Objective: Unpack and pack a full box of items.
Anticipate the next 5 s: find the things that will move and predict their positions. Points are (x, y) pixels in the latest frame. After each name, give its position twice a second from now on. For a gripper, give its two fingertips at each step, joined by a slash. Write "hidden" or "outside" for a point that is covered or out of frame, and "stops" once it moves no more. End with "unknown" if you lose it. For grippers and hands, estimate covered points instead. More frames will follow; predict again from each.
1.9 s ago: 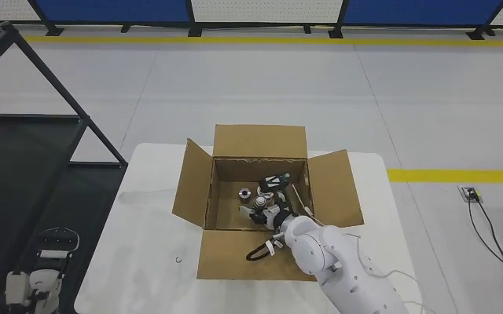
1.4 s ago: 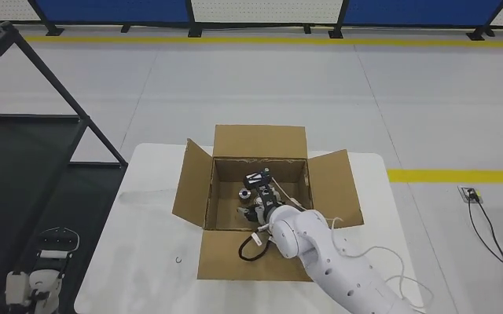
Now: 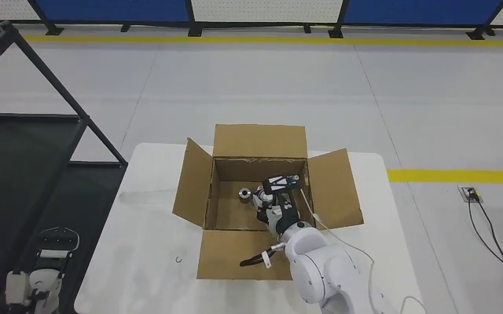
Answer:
blue spray can: (263, 198) (281, 189) (353, 173) (391, 193) (387, 208) (379, 213) (377, 214) (376, 216) stops
robot's right gripper: (255, 195)/(269, 192) (267, 182)/(281, 181) (363, 163)/(375, 168) (390, 189)/(403, 195) (387, 199)/(400, 204) (374, 206)/(387, 210) (370, 210)/(383, 213) (360, 207)/(397, 216) (380, 174)/(428, 194) (284, 199)/(337, 185) (242, 196)/(288, 181)

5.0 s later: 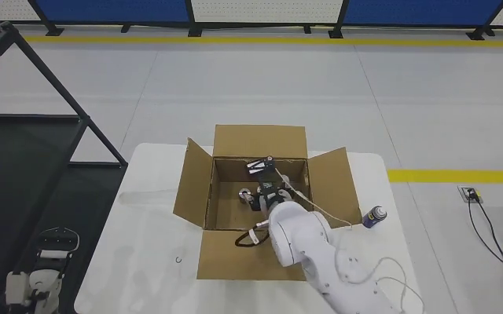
round silver metal hub: (266, 192) hidden hidden hidden hidden hidden (276, 192) (306, 204) (344, 220) (382, 235) (386, 239)
robot's right gripper: (242, 196)/(288, 181) (250, 189)/(292, 179) (249, 189)/(289, 181) (249, 190)/(289, 184) (257, 191)/(281, 187) (256, 184)/(273, 181) (263, 190)/(282, 187) (299, 181)/(321, 180) (384, 193)/(405, 200) (387, 229)/(406, 236) (374, 235)/(393, 241)

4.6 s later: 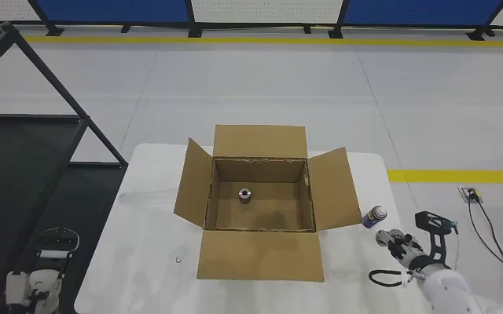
round silver metal hub: (390, 239) (385, 239) (381, 239) (377, 239) (377, 238) (377, 238) (377, 238) (377, 238) hidden (377, 238) (377, 238)
robot's left gripper: (61, 228)/(13, 278) (61, 228)/(13, 278) (61, 228)/(13, 278) (61, 228)/(13, 278) (61, 228)/(13, 278) (61, 228)/(13, 278) (61, 228)/(13, 278) (52, 228)/(0, 277) (55, 229)/(4, 276) (64, 215)/(20, 240) (53, 219)/(1, 246)
robot's right gripper: (382, 232)/(401, 239) (372, 235)/(391, 241) (371, 234)/(390, 238) (369, 234)/(389, 239) (367, 233)/(389, 237) (364, 233)/(396, 240) (366, 218)/(410, 232) (340, 194)/(385, 191) (333, 195)/(378, 190) (237, 218)/(275, 176) (214, 209)/(247, 177)

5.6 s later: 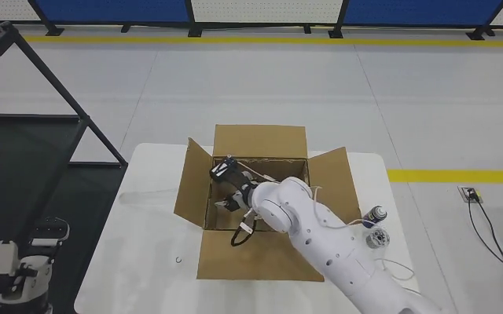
small metal cylinder: hidden hidden (244, 195) (244, 195) (244, 191) (244, 183) (262, 175) (285, 166) (307, 158) (368, 175) (382, 215)
robot's right gripper: (215, 207)/(248, 176) (228, 199)/(258, 176) (235, 198)/(251, 186) (235, 201)/(250, 189) (239, 193)/(246, 188) (237, 184)/(245, 178) (248, 188)/(256, 182) (250, 187)/(259, 181) (301, 158)/(311, 155) (375, 169)/(385, 169) (382, 214)/(392, 212)

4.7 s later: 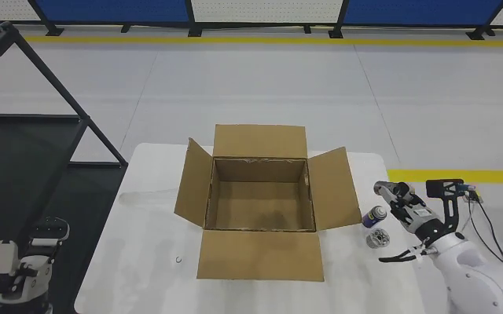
small metal cylinder: (384, 188) (380, 234) (375, 238) (363, 243) (357, 243) (357, 242) (356, 241) (356, 241) (356, 241) hidden hidden
robot's right gripper: (382, 186)/(392, 186) (373, 233)/(382, 230) (369, 237)/(378, 233) (360, 245)/(368, 239) (352, 240)/(361, 235) (351, 241)/(360, 236) (348, 243)/(362, 236) (348, 239)/(366, 231) (344, 229)/(345, 229) (332, 229)/(332, 229) (330, 222)/(330, 222)

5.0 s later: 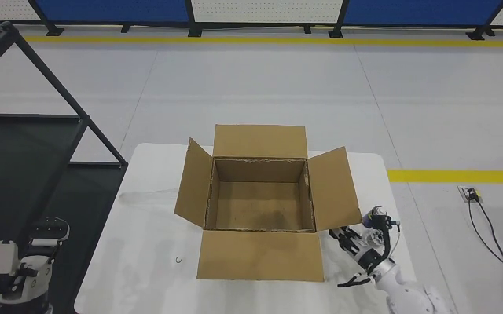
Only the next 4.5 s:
robot's right gripper: (330, 222)/(330, 222) (320, 220)/(321, 220) (313, 225)/(314, 225) (313, 225)/(313, 225) (363, 218)/(364, 218) (365, 227)/(394, 221) (360, 244)/(396, 221) (361, 267)/(386, 227) (355, 267)/(379, 226) (346, 256)/(362, 222)

